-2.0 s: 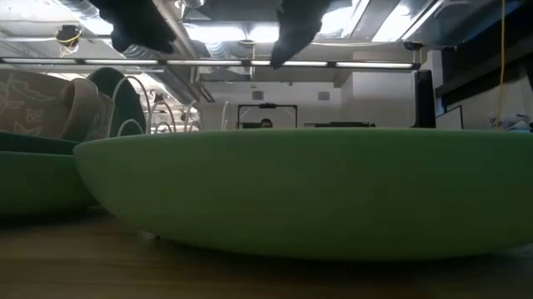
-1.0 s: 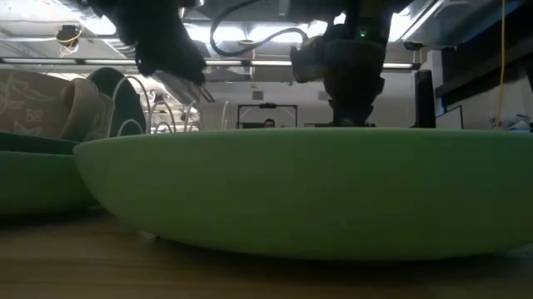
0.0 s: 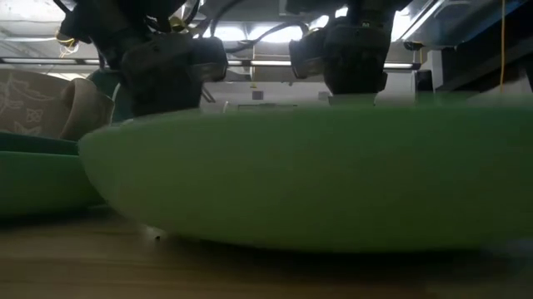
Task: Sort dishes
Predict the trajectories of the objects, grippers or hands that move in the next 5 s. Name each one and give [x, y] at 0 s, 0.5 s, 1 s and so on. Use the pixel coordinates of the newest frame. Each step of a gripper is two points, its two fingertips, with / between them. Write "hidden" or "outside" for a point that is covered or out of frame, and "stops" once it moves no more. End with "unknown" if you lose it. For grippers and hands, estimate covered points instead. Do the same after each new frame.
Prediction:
light green plate: [331, 176] [345, 187] [350, 192] [350, 192] [350, 192] [266, 141] [271, 112] [260, 33] [218, 21] [189, 31] [170, 38]
beige patterned mug: [40, 119] [40, 119] [40, 119] [40, 119] [40, 119] hidden [29, 121] stops
robot's left gripper: [212, 164]/[213, 160] [216, 159]/[218, 152] [213, 158]/[216, 150] [209, 159]/[212, 149] [215, 181]/[218, 173] [218, 176]/[218, 175] [242, 138]/[242, 138] [214, 46]/[214, 46] [160, 10]/[160, 10] [135, 4]/[135, 4] [127, 7]/[127, 7]
robot's right gripper: [336, 148]/[337, 152] [332, 148]/[334, 152] [332, 148]/[334, 152] [332, 148]/[334, 152] [332, 148]/[333, 152] [315, 134]/[318, 136] [311, 86]/[313, 86] outside outside outside [227, 43]/[230, 49]

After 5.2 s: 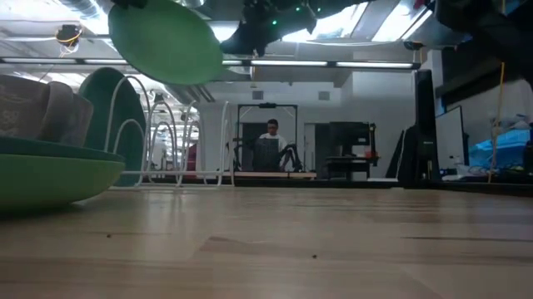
light green plate: [166, 40] [166, 41] [166, 41] [162, 42] [156, 44] [164, 52] [172, 61] [174, 58] [176, 55] stops
robot's left gripper: [124, 5]/[124, 5] [124, 4]/[124, 4] [129, 4]/[129, 4] [122, 6]/[122, 6] [117, 4]/[117, 4] [127, 12]/[127, 12] [138, 19]/[138, 19] [137, 16]/[137, 16] [142, 11]/[142, 11] [149, 6]/[149, 6] [150, 4]/[150, 4]
robot's right gripper: [220, 48]/[223, 52] [222, 53]/[226, 55] [218, 61]/[223, 62] [236, 54]/[242, 53] [238, 83]/[240, 84] [237, 80]/[235, 81] [220, 82]/[221, 82] [220, 76]/[224, 76] [219, 71]/[223, 72] [209, 65]/[212, 65] [208, 65]/[209, 65]

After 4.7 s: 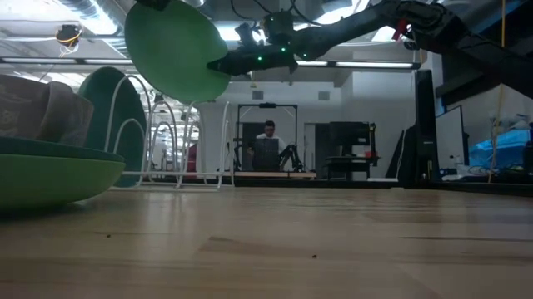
light green plate: [178, 51] [177, 51] [171, 49] [169, 47] [171, 46] [175, 45] [175, 44] [173, 48] [171, 53] [169, 58] [168, 61]
white wire dish rack: [169, 145] [164, 145] [161, 145] [161, 145] [159, 145] [157, 145] [157, 145] [160, 145] [164, 145] [167, 145] [169, 145]
robot's left gripper: [149, 4]/[149, 4] [150, 4]/[151, 5] [149, 2]/[154, 6] outside [164, 5]/[168, 9] [165, 2]/[170, 6] outside/[171, 3] outside/[170, 3] outside/[170, 3] [164, 13]/[170, 18] [164, 19]/[173, 24]
robot's right gripper: [206, 64]/[210, 63] [210, 61]/[210, 61] [208, 52]/[209, 52] [205, 51]/[206, 51] [205, 57]/[206, 56] [205, 47]/[206, 46] [206, 40]/[206, 39] [205, 39]/[205, 38] [199, 45]/[200, 44] [197, 54]/[198, 54] [196, 62]/[196, 61]

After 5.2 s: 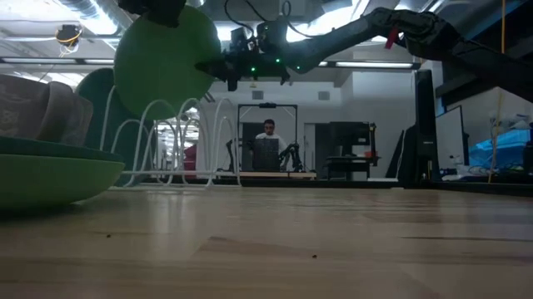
light green plate: [167, 62] [162, 83] [167, 119] [160, 123] [155, 127] [148, 129] stops
robot's left gripper: [164, 20]/[175, 25] [164, 16]/[177, 21] [163, 16]/[176, 21] [163, 17]/[176, 22] [163, 16]/[176, 22] [161, 15]/[174, 22] [152, 4]/[165, 7] outside outside outside outside
robot's right gripper: [195, 63]/[196, 61] [196, 75]/[197, 74] [194, 82]/[195, 81] [184, 82]/[185, 81] [175, 84]/[179, 78] [194, 98]/[197, 90] [210, 77]/[212, 69] [227, 66]/[229, 61] [230, 33]/[230, 46] outside [68, 13]/[104, 36]

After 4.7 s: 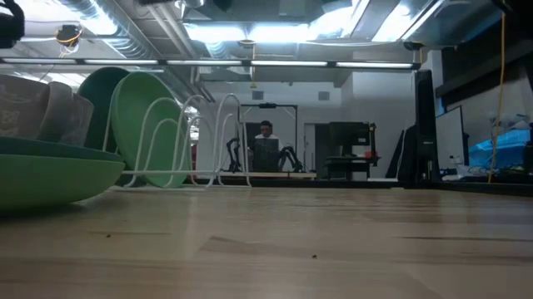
beige patterned mug: [29, 121] [28, 122] [27, 123] [27, 122] [27, 122] [21, 114] [25, 97] [103, 65] [196, 48] [277, 75] [334, 94]
robot's right gripper: outside/[140, 3] [30, 40]/[73, 64] [63, 70]/[100, 84] [48, 105]/[87, 117] [52, 137]/[86, 145] [54, 121]/[65, 124] [60, 91]/[71, 94] [140, 37]/[147, 39] [245, 25]/[249, 25] [292, 55]/[294, 53] [353, 68]/[355, 66]

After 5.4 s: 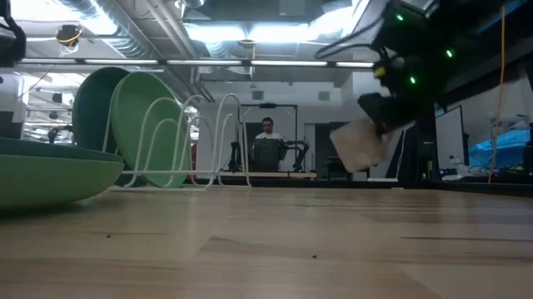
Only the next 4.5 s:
beige patterned mug: [361, 145] [367, 162] [370, 167] stops
light green plate: [29, 182] [29, 182] [29, 182] [29, 182] [29, 182] [29, 182] [29, 182] [30, 182] [35, 182] [45, 183]
dark teal plate: [30, 158] [30, 158] [30, 158] [30, 158] [30, 158] [30, 158] [30, 158] [32, 158] [38, 159] [47, 160]
robot's right gripper: [378, 133]/[381, 132] [387, 157]/[391, 156] [388, 165]/[394, 164] [384, 175]/[393, 176] [381, 167]/[389, 167] [378, 156]/[385, 156] [380, 159]/[387, 158] [387, 163]/[394, 162] [388, 164]/[395, 164] [390, 165]/[398, 165]

